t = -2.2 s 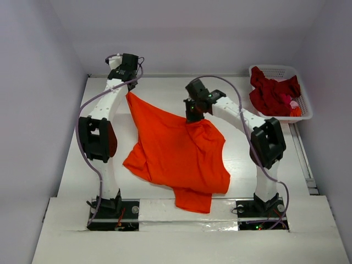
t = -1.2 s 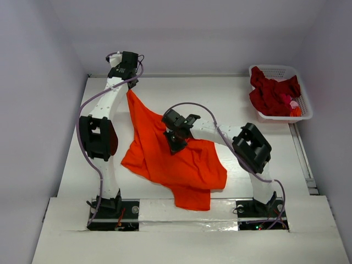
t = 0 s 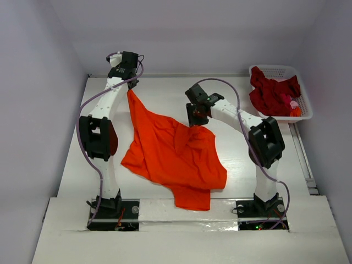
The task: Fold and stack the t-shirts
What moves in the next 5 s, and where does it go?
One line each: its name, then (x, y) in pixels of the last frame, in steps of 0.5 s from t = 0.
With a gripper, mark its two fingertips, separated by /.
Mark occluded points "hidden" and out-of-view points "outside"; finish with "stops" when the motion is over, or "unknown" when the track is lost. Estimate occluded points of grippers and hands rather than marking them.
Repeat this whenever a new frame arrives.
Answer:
orange t-shirt: (174, 153) (174, 153) (174, 153) (174, 153) (174, 153) (174, 153) (174, 153) (174, 153) (173, 150) (172, 133) (177, 112)
robot's left gripper: (127, 87)/(128, 86) (127, 87)/(128, 86) (127, 87)/(128, 86) (127, 87)/(128, 86) (127, 87)/(128, 86) (127, 87)/(128, 86) (127, 87)/(128, 86) (127, 87)/(128, 86) (127, 87)/(128, 86) (120, 70)/(121, 69) (113, 62)/(114, 62)
robot's right gripper: (191, 126)/(198, 125) (187, 129)/(193, 127) (185, 129)/(192, 127) (184, 129)/(191, 128) (186, 127)/(193, 127) (187, 128)/(194, 127) (187, 128)/(192, 128) (187, 130)/(191, 130) (189, 130)/(189, 130) (198, 79)/(198, 79) (216, 70)/(216, 70)

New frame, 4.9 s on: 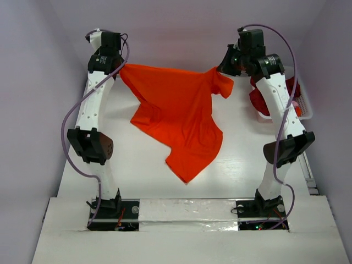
orange t-shirt: (179, 114) (172, 107) (171, 114) (164, 132) (167, 128) (165, 127) (153, 132) (155, 152) (171, 152) (165, 142) (164, 146)
robot's left gripper: (115, 65)/(116, 65) (106, 56)/(107, 55) (102, 63)/(103, 62) (72, 83)/(73, 83) (95, 54)/(96, 53) (120, 52)/(121, 51) (89, 60)/(90, 60) (70, 106)/(71, 106) (105, 75)/(106, 74) (117, 79)/(118, 78) (123, 87)/(124, 86)
robot's right gripper: (217, 69)/(217, 69) (220, 71)/(220, 71) (217, 85)/(217, 85) (260, 98)/(260, 98) (225, 65)/(225, 65) (205, 56)/(205, 56) (226, 69)/(226, 69) (260, 99)/(260, 99) (220, 88)/(220, 88) (187, 113)/(187, 113) (171, 129)/(171, 129)

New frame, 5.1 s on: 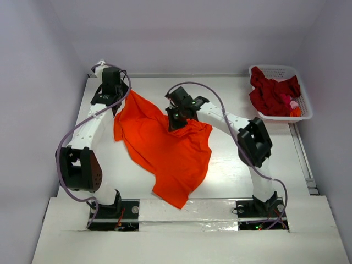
robot's right gripper: (170, 130)/(170, 130) (159, 110)/(159, 110) (161, 126)/(170, 124) (158, 120)/(171, 116) (160, 138)/(172, 133) (160, 137)/(171, 133) (160, 139)/(171, 135) (161, 139)/(170, 136) (162, 139)/(168, 137) stops

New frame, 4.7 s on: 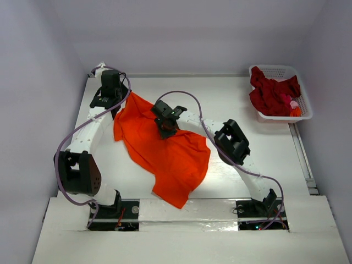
orange t-shirt: (163, 147) (163, 146) (163, 146) (163, 146) (163, 146) (163, 146) (164, 143) (164, 139) (165, 138) (166, 140) (169, 163)
robot's left gripper: (124, 90)/(125, 89) (125, 90)/(125, 89) (125, 90)/(125, 89) (125, 90)/(126, 89) (125, 90)/(125, 89) (125, 90)/(125, 90) (124, 88)/(125, 87) (119, 74)/(120, 74) (108, 64)/(109, 63) (80, 89)/(81, 88) (25, 183)/(26, 185)
robot's right gripper: (164, 138)/(167, 137) (164, 138)/(169, 136) (160, 131)/(165, 128) (159, 135)/(164, 132) (160, 137)/(164, 135) (162, 137)/(163, 137) (164, 135)/(164, 135) (187, 78)/(187, 78) (207, 74)/(207, 74) (263, 82)/(263, 82) (295, 124)/(295, 124)

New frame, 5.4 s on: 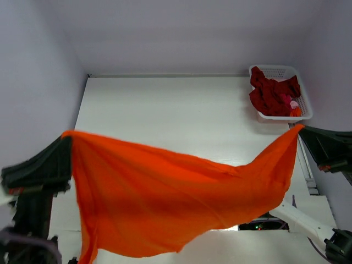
orange t-shirt: (173, 193) (174, 148) (163, 145) (164, 171) (177, 172) (171, 157) (168, 147) (169, 132) (175, 146) (181, 161) (176, 143)
robot's left gripper: (68, 128)/(69, 128) (105, 86)/(106, 86) (62, 123)/(63, 123) (48, 160)/(49, 161) (103, 98)/(104, 98) (111, 89)/(112, 89) (115, 91)/(116, 90) (100, 84)/(101, 84) (100, 144)/(101, 145) (118, 99)/(119, 98) (121, 94)/(122, 93)
robot's right gripper: (299, 119)/(299, 119) (232, 82)/(232, 82) (276, 100)/(276, 100) (289, 115)/(289, 115) (262, 89)/(262, 89) (201, 108)/(201, 108) (190, 85)/(190, 85) (238, 88)/(238, 88) (324, 136)/(324, 136) (255, 98)/(255, 98) (205, 101)/(205, 101)

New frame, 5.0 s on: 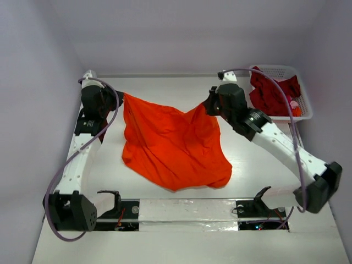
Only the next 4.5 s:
orange t-shirt: (176, 143) (177, 140) (174, 110) (171, 191) (186, 205) (190, 199) (186, 209) (181, 219) (182, 207) (189, 164)
robot's left gripper: (121, 93)/(122, 93) (123, 90)/(124, 90) (107, 98)/(108, 98) (92, 176)/(93, 178) (58, 203)/(59, 207) (41, 230)/(41, 234) outside outside (82, 149)/(83, 151) (115, 101)/(116, 101)
robot's right gripper: (205, 101)/(205, 101) (207, 82)/(207, 82) (253, 84)/(253, 84) (287, 117)/(287, 117) (310, 109)/(310, 109) (332, 124)/(332, 124) outside outside (296, 123)/(296, 123) (259, 106)/(259, 106)

